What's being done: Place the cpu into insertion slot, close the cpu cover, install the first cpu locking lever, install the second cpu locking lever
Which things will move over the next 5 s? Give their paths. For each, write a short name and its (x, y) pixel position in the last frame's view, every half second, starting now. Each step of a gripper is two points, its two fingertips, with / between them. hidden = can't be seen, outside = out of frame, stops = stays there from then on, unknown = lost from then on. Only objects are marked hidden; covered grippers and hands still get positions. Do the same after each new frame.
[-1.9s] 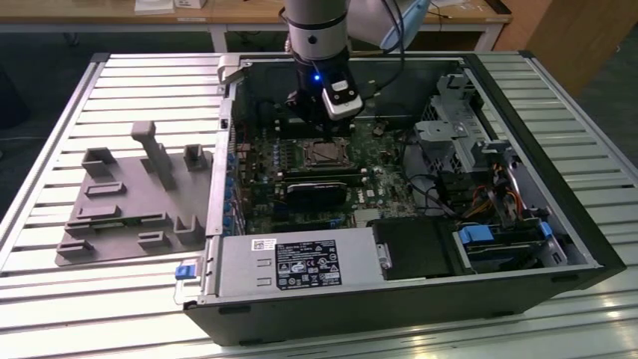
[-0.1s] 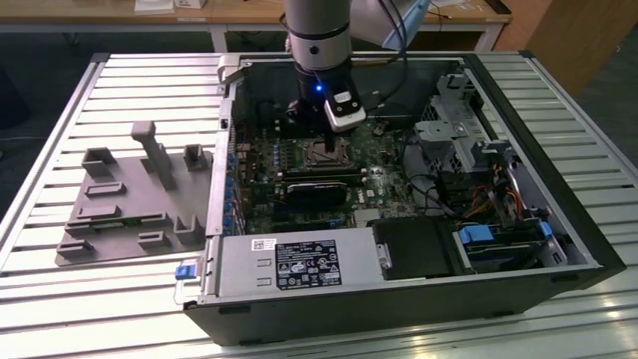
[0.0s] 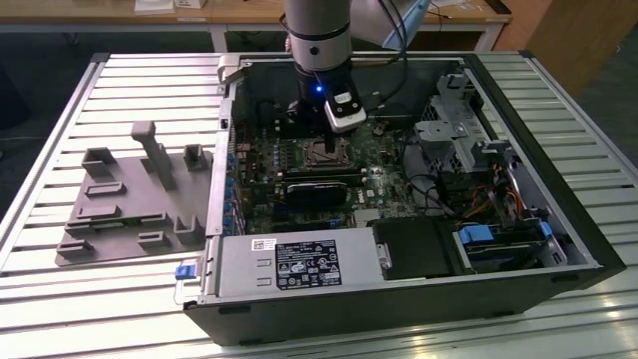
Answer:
gripper: (330, 154)/(330, 154) (331, 157)/(331, 157) (331, 160)/(331, 160) (331, 162)/(331, 162) (328, 164)/(328, 164) (327, 165)/(326, 165) (324, 166)/(324, 166) (322, 167)/(322, 167) stops

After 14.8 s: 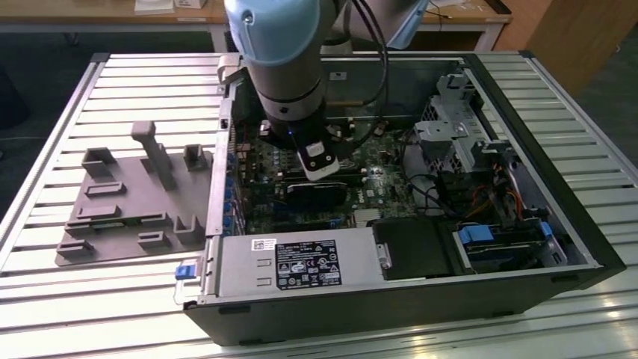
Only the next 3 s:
gripper: (307, 162)/(307, 162) (313, 163)/(313, 163) (321, 163)/(321, 163) (324, 161)/(324, 161) (324, 159)/(324, 159) (325, 157)/(325, 157) (327, 154)/(327, 154)

